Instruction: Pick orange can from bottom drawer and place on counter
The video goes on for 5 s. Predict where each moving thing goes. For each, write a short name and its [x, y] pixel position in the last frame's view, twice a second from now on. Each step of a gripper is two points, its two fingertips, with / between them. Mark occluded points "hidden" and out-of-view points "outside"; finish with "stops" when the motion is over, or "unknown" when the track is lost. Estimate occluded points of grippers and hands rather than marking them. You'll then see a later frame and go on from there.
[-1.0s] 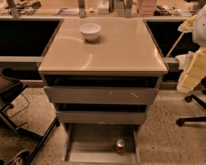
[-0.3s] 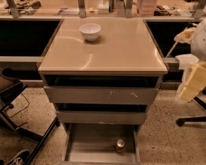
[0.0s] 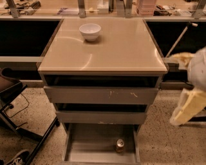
white gripper with yellow fingers: [173, 122]/[170, 58] [152, 147]/[156, 94] [135, 164]/[143, 129] [133, 164]/[141, 145] [133, 164]/[142, 144] [127, 160]/[140, 140] [121, 155]/[139, 135] [115, 152]/[136, 133] [112, 151]/[131, 136] [111, 151]/[130, 138] [109, 154]/[127, 141]

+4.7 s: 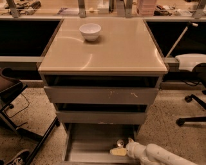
orange soda can: [120, 146] [119, 146] [117, 147] [114, 148] [111, 150] [109, 150] [71, 144] [89, 127] hidden hidden hidden
white gripper with yellow fingers: [111, 152]/[129, 139] [108, 155]/[125, 143] [107, 155]/[123, 144] [108, 153]/[119, 145] [109, 152]/[116, 146] [110, 151]/[114, 147] [113, 149]/[114, 147] [116, 144]/[117, 142] [117, 142]/[118, 141] [116, 144]/[120, 140] [111, 149]/[128, 136]

